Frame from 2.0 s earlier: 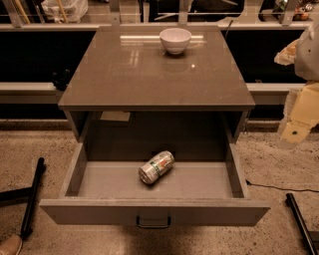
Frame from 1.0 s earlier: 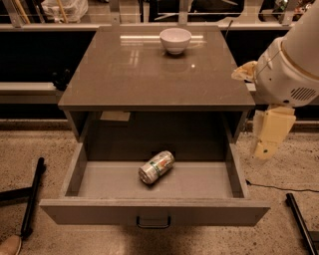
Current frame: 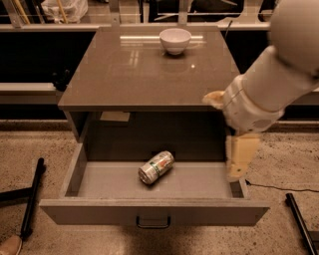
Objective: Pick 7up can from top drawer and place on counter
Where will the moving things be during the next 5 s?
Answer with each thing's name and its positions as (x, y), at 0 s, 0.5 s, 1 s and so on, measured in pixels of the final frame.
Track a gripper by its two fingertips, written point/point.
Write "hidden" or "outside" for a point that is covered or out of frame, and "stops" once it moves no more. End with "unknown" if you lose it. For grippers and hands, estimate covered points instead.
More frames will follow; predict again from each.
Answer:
robot gripper with yellow fingers: (203, 100)/(232, 180) (188, 112)/(220, 186) (184, 113)/(216, 184) (177, 117)/(209, 181) (167, 122)/(200, 180) (159, 126)/(192, 179) (151, 131)/(185, 179) (148, 136)/(182, 182) (144, 142)/(178, 186) (149, 155)/(167, 180) (154, 158)/(166, 177)

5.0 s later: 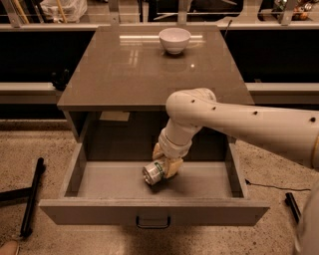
silver 7up can: (161, 168) (173, 164) (185, 159) (194, 135) (204, 112) (203, 106) (200, 89) (194, 78) (187, 76) stops
robot gripper with yellow fingers: (154, 158)/(166, 177) (167, 152)/(179, 174) (179, 147)/(191, 169) (190, 123)/(200, 147) (201, 99)/(209, 125) (199, 93)/(207, 118) (196, 76)/(203, 100) (190, 67)/(196, 90) (186, 65)/(189, 86) (187, 59)/(190, 89) (188, 52)/(190, 92)

